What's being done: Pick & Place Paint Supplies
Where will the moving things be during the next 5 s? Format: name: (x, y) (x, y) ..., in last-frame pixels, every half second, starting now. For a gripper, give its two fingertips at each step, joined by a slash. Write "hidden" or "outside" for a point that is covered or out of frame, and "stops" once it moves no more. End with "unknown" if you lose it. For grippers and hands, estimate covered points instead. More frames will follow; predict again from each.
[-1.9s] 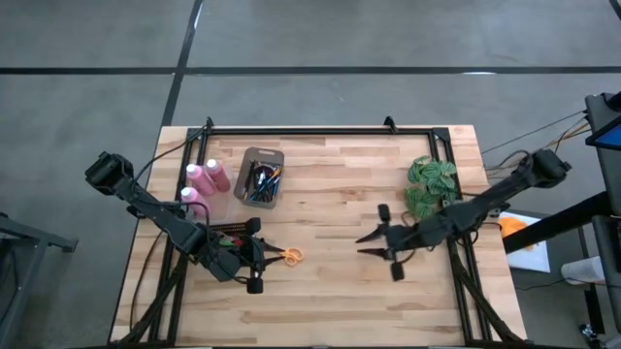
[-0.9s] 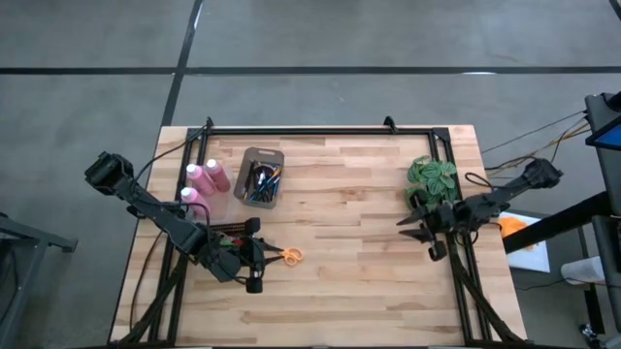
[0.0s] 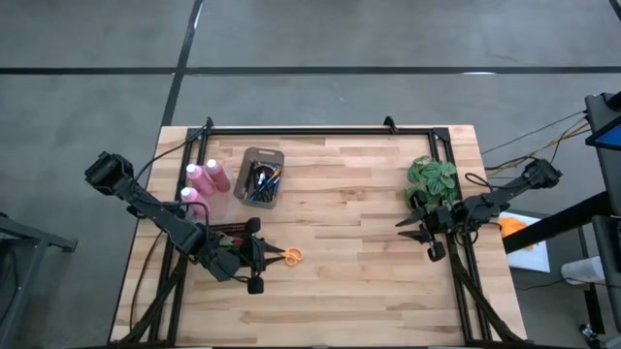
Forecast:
robot's left gripper: (285, 252)/(286, 257) (289, 249)/(290, 254) (302, 253)/(303, 258) (302, 248)/(303, 253) (300, 247)/(299, 257) (300, 239)/(298, 250) (294, 240)/(292, 251) (293, 241)/(292, 249) (293, 244)/(293, 244) (294, 244)/(294, 245) (301, 243)/(301, 243)

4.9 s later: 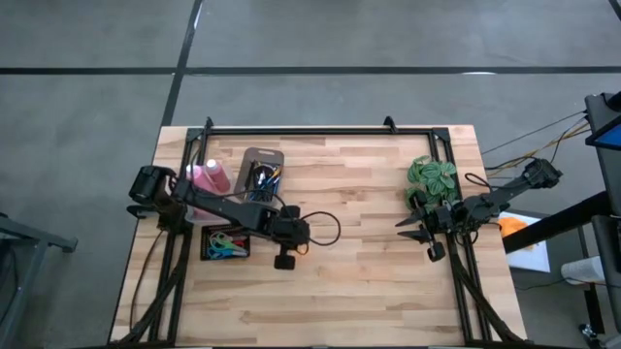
orange-handled scissors: (293, 247) (276, 249) (258, 250) (242, 249) (233, 248) (232, 249) (232, 250) hidden hidden (232, 250) hidden
robot's left gripper: (301, 243)/(301, 244) (295, 239)/(295, 239) (267, 239)/(267, 239) (235, 232)/(235, 233) (233, 233)/(233, 233) (233, 235)/(233, 236) (232, 234)/(236, 239) (235, 236)/(239, 242) (272, 238)/(275, 246) (300, 258)/(300, 258) (292, 261)/(292, 261)

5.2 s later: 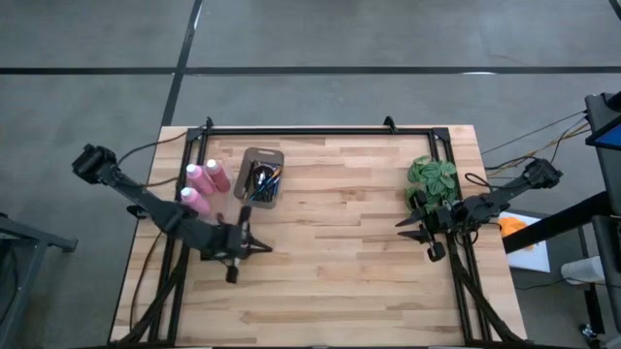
robot's left gripper: (277, 253)/(277, 253) (237, 237)/(237, 237) (227, 243)/(227, 243) (233, 247)/(233, 247) stops

